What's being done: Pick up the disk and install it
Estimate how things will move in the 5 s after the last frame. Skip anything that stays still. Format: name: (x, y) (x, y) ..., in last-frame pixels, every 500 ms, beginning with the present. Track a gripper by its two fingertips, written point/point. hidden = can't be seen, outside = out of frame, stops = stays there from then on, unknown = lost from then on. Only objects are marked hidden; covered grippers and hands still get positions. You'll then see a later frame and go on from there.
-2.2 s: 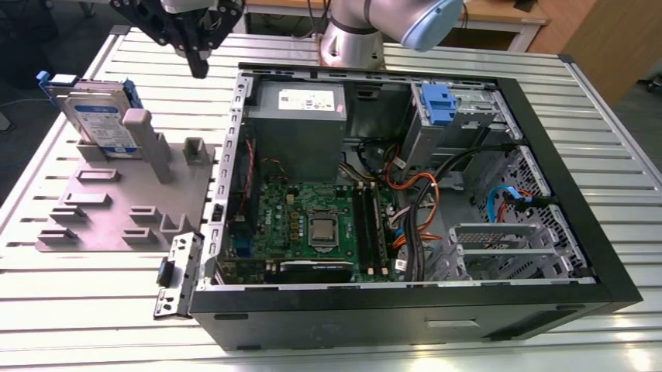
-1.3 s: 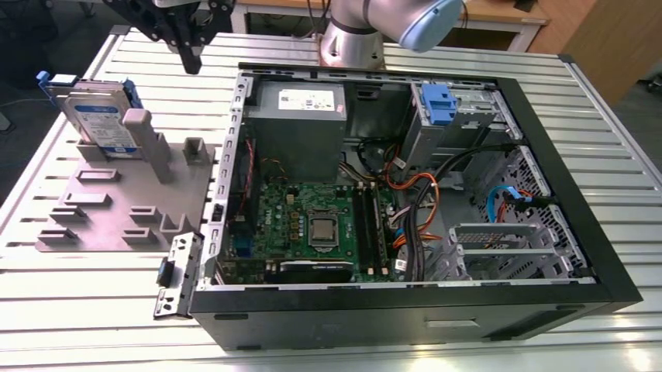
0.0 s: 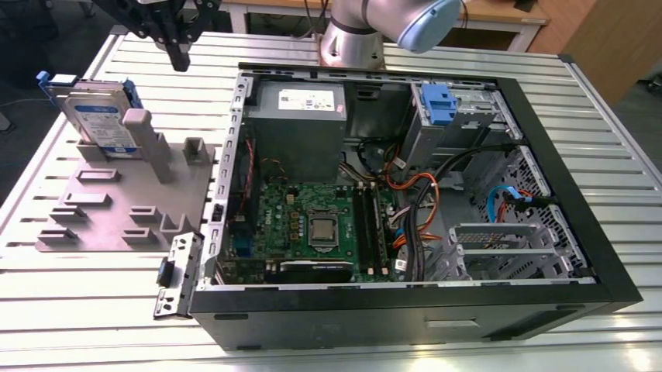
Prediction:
gripper: (187, 67)/(187, 67) (187, 67)/(186, 67) (184, 66)/(184, 66) (178, 63)/(177, 62) (163, 58)/(162, 58) (144, 58)/(143, 58) (132, 58)/(131, 58) (131, 58)/(131, 58) (131, 58)/(131, 58) (128, 57)/(127, 57) (110, 57)/(110, 57)

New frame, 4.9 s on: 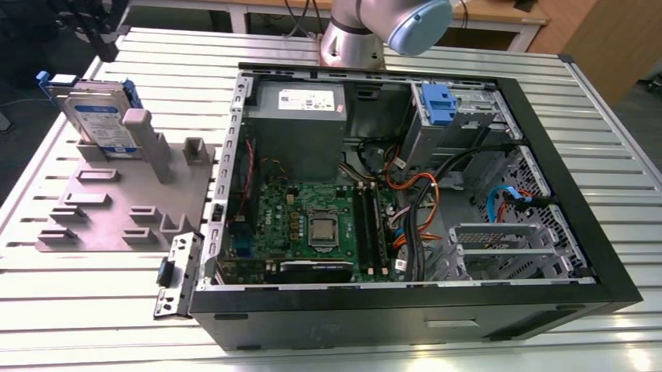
gripper: (114, 57)/(114, 57) (95, 57)/(94, 57) (86, 57)/(85, 57) (86, 57)/(85, 57) (84, 57)/(84, 57) (84, 57)/(84, 57) (82, 57)/(82, 57) (75, 57)/(75, 57) (68, 56)/(68, 56) stops

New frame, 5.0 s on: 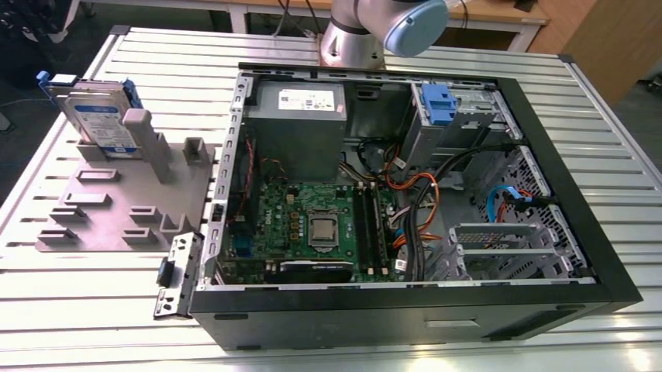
gripper: (67, 57)/(67, 57) (64, 62)/(64, 62) (61, 66)/(60, 66) (60, 69)/(60, 69) (61, 73)/(61, 73) stops

